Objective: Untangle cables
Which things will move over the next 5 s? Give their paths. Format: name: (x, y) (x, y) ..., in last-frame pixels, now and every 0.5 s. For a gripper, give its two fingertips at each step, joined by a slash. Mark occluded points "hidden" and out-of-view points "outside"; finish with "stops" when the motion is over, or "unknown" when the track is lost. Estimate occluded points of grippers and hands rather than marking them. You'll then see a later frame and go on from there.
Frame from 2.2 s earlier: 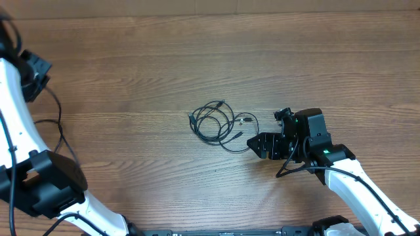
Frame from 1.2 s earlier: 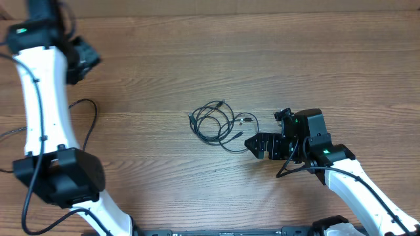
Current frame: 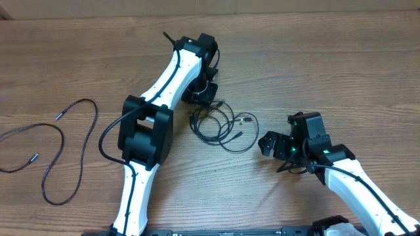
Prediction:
black cable: (213, 125) (213, 125) (207, 100) (196, 113) (196, 120) (231, 103) (228, 109) (246, 102) (235, 103) (190, 91) (173, 104)
thin black cable: (226, 127) (226, 127) (223, 102) (220, 113) (224, 122) (247, 122) (245, 124) (259, 119) (264, 125) (265, 126) (255, 129)
robot's left gripper: (195, 105)/(207, 108) (200, 116)/(200, 116) (205, 78)/(205, 78) (202, 94)/(202, 94) (187, 99)/(188, 99) (226, 77)/(226, 77) (229, 81)/(229, 81) (250, 77)/(251, 77) (221, 55)/(221, 55) (132, 30)/(132, 30) (85, 40)/(85, 40)
robot's right gripper: (261, 143)/(288, 151) (261, 143)/(288, 151) (261, 143)/(288, 150) (262, 147)/(289, 155) (254, 141)/(279, 147) (246, 138)/(268, 141) (240, 115)/(257, 121) (238, 120)/(252, 126) (258, 135)/(271, 142) (263, 134)/(277, 142) (263, 133)/(285, 145)

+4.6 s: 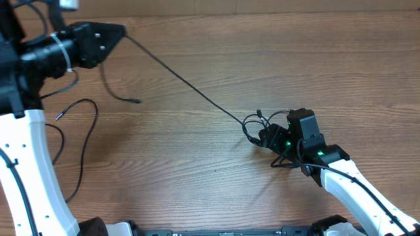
black cable: (180, 88) (172, 108) (163, 128) (160, 130) (159, 126) (159, 123) (159, 123) (159, 123) (158, 123) (160, 125) (174, 128)
thin black cable: (266, 127) (252, 130) (238, 132) (235, 133) (235, 133) (235, 133) (235, 133) (235, 133) (235, 133) (235, 134) (241, 138)
robot's left gripper: (119, 29)/(119, 29) (90, 45)/(91, 45) (122, 62)/(142, 57) (171, 90)/(187, 91) (177, 119)/(189, 121) (167, 127)/(193, 132) (189, 133)/(209, 143) (199, 138)/(211, 147) (202, 144)/(212, 152) (207, 150)/(208, 150) (231, 130)/(231, 130)
robot's right gripper: (263, 134)/(278, 143) (257, 131)/(280, 142) (247, 141)/(270, 144) (250, 140)/(274, 144) (251, 141)/(275, 145) (253, 140)/(277, 146) (254, 140)/(278, 146) (254, 140)/(278, 146) (254, 140)/(278, 146) (253, 139)/(278, 146) (245, 137)/(267, 141)

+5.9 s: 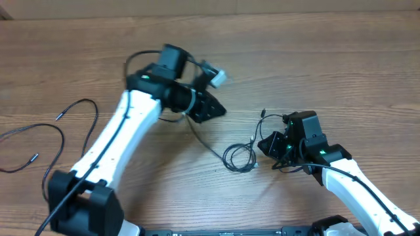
black cable: (198, 135) (196, 134) (195, 132) (193, 130) (193, 127) (193, 121) (194, 115) (194, 111) (194, 113) (190, 125) (189, 126)
thin black cable: (253, 144) (253, 144) (253, 144) (253, 144) (252, 141) (252, 132) (251, 123) (254, 105) (227, 85) (210, 109) (208, 116)
robot's left gripper: (223, 110)/(223, 110) (208, 107)/(217, 112) (221, 132)/(232, 142) (225, 143)/(235, 155) (229, 154)/(229, 154) (250, 122)/(250, 122) (259, 116)/(259, 116) (260, 82)/(260, 82) (214, 61)/(214, 61) (200, 91)/(205, 93) (188, 111)/(198, 116)
robot's right gripper: (261, 145)/(264, 147) (261, 144)/(268, 148) (263, 146)/(272, 151) (266, 147)/(276, 153) (266, 146)/(277, 153) (255, 141)/(270, 146) (244, 136)/(257, 138) (244, 146)/(256, 150) (256, 146)/(270, 152) stops

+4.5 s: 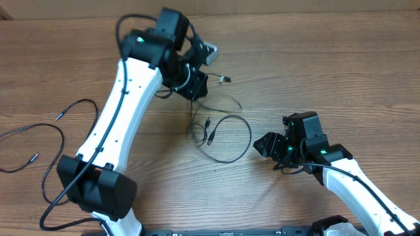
thin black cable: (210, 109) (208, 116) (207, 118) (207, 118) (207, 118) (207, 118) (208, 117) (215, 115) (227, 115) stops
robot's left gripper: (200, 91)/(205, 93) (188, 111)/(198, 116) (193, 138)/(201, 141) (191, 144)/(200, 149) (191, 144)/(199, 148) (196, 148)/(202, 151) (198, 150)/(198, 151) (212, 132)/(213, 132) (234, 136)/(234, 136) (238, 139)/(238, 140) (238, 140)/(238, 140)
robot's right gripper: (257, 145)/(271, 152) (257, 145)/(271, 152) (257, 145)/(271, 152) (257, 145)/(271, 152) (257, 145)/(271, 152) (257, 145)/(271, 152) (257, 145)/(271, 152) (252, 142)/(268, 148) (238, 132)/(248, 133) (239, 124)/(244, 125) (242, 124)/(245, 126)

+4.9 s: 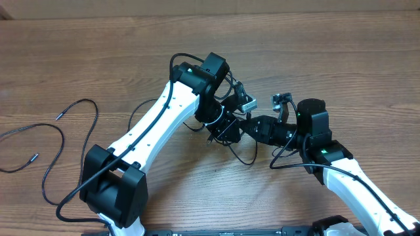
thin black cable: (229, 115) (230, 115) (228, 115) (221, 125) stops
robot's left gripper: (239, 140)/(239, 140) (236, 140)/(237, 140) (228, 137)/(228, 137) (216, 130)/(216, 130) (206, 138)/(210, 140) (207, 159)/(214, 164) (209, 159)/(215, 166) (211, 163)/(216, 169) (212, 164)/(217, 170) (211, 167)/(215, 172) (217, 162)/(217, 162)
robot's right gripper: (241, 124)/(245, 125) (245, 128)/(245, 128) (246, 130)/(246, 130) (247, 129)/(249, 130) (250, 138)/(254, 141) stops

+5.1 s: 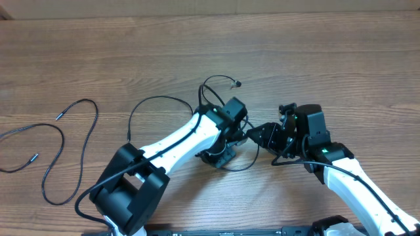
black cable: (196, 130) (196, 126) (198, 126) (198, 125) (198, 125) (198, 125) (197, 125) (201, 125) (205, 128) stops
thin black cable: (221, 123) (221, 111) (224, 111) (228, 109) (229, 110) (231, 114) (233, 117) (230, 113) (237, 120) (237, 121) (233, 118)
robot's left gripper: (216, 159)/(216, 159) (216, 130)/(216, 130) (226, 133)/(226, 133) (238, 131)/(238, 131) (241, 131)/(241, 131) (249, 132)/(249, 132) (214, 124)/(214, 124) (200, 116)/(200, 116) (215, 114)/(215, 114) (221, 120)/(224, 121) (208, 110)/(220, 113)
robot's right gripper: (249, 134)/(255, 137) (250, 137)/(257, 142) (245, 131)/(253, 136) (244, 128)/(250, 134) (242, 125)/(247, 131) (247, 130)/(247, 131) (259, 140)/(259, 140) (261, 139)/(261, 139) (273, 144)/(273, 144) (258, 126)/(258, 126) (242, 118)/(242, 118)

